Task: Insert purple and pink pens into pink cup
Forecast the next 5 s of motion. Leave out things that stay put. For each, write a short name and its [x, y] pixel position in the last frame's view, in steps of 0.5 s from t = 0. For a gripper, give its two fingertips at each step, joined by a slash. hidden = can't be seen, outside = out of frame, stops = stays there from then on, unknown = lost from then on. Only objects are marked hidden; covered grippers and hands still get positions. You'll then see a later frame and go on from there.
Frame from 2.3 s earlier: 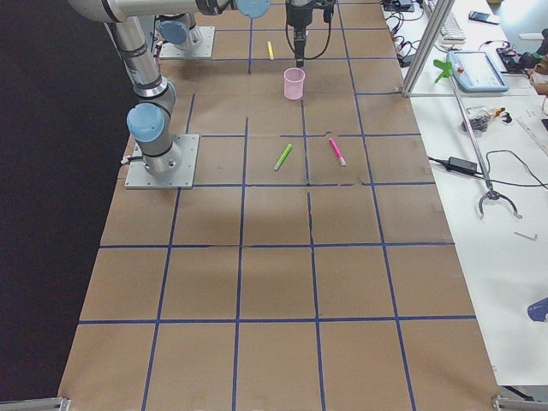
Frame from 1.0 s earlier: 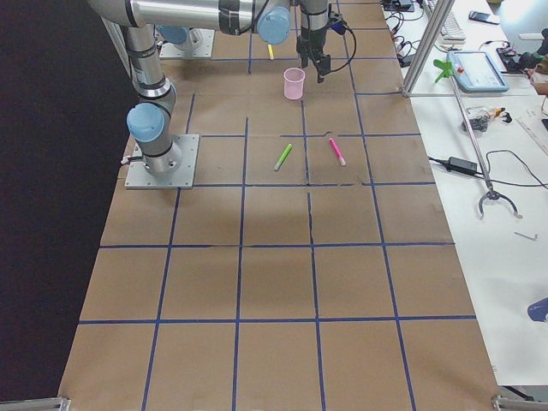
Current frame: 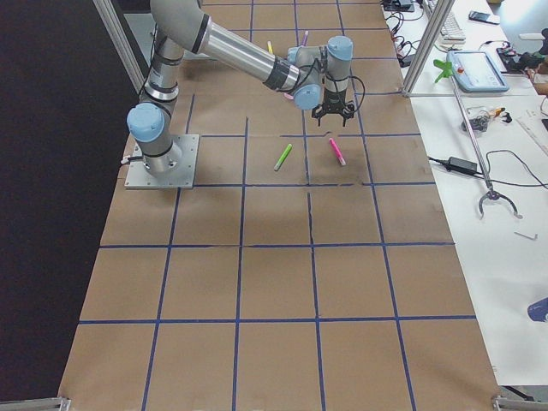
robot's left gripper: outside outside outside outside [299, 13]/[317, 15] [302, 31]/[319, 32] [298, 38]/[315, 38] [295, 40]/[312, 41] [296, 40]/[312, 40] [299, 40]/[312, 40] [301, 41]/[310, 41]
robot's right gripper: [319, 125]/[342, 126] [323, 137]/[344, 134] [322, 142]/[341, 137] [326, 143]/[342, 139] [327, 145]/[343, 141] [330, 145]/[340, 143] stops

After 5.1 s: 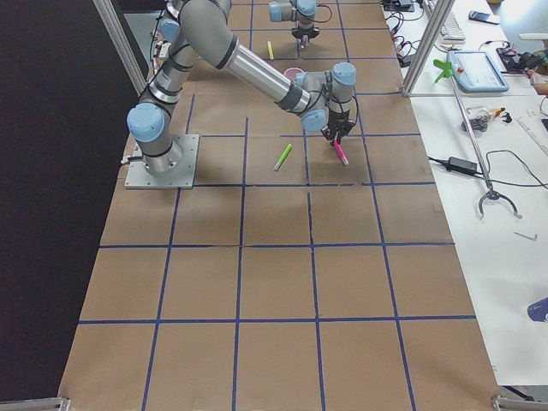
pink pen: [341, 152] [343, 149] [341, 118] [335, 79] [324, 53] [311, 58] [298, 63] [295, 68] [295, 73] [295, 77] [295, 79]
robot's left gripper: [302, 41]/[309, 41] [304, 41]/[307, 41] [305, 39]/[308, 39] [305, 26]/[308, 26] [299, 11]/[302, 11] outside stops
robot's right gripper: [331, 145]/[338, 144] [334, 143]/[338, 142] [338, 115]/[343, 114] [331, 67]/[335, 66] [321, 29]/[325, 28] [303, 37]/[307, 36] [294, 44]/[298, 44] [292, 50]/[296, 50] [292, 56]/[296, 56] [293, 62]/[297, 62] [291, 63]/[305, 64]

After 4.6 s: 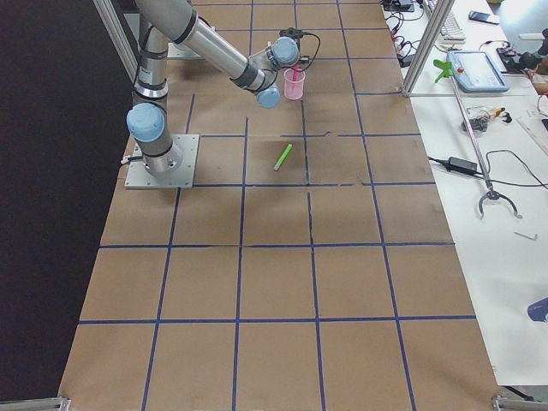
robot's left gripper: outside outside outside outside [291, 2]/[295, 2] [293, 14]/[297, 14] [295, 28]/[299, 28] [296, 50]/[300, 50] [289, 60]/[293, 59] [287, 65]/[292, 65] [290, 66]/[294, 65]
robot's right gripper: [291, 62]/[299, 63] [293, 63]/[310, 64] [297, 53]/[318, 57] [296, 54]/[317, 64] [293, 62]/[308, 78] [291, 63]/[298, 81] [291, 60]/[289, 79] [295, 55]/[290, 72] [293, 51]/[287, 68] stops

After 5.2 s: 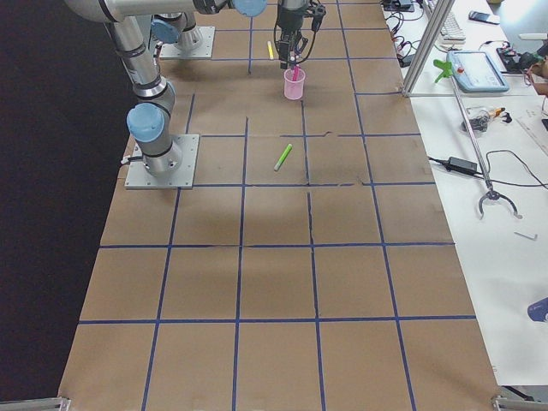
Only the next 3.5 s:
purple pen: [293, 63] [294, 72] [294, 80] stops
robot's left gripper: [290, 66]/[294, 66] [291, 69]/[295, 68] [289, 70]/[299, 69] [291, 56]/[311, 53] [298, 34]/[316, 32] [300, 19]/[314, 24] [283, 2]/[289, 14] outside

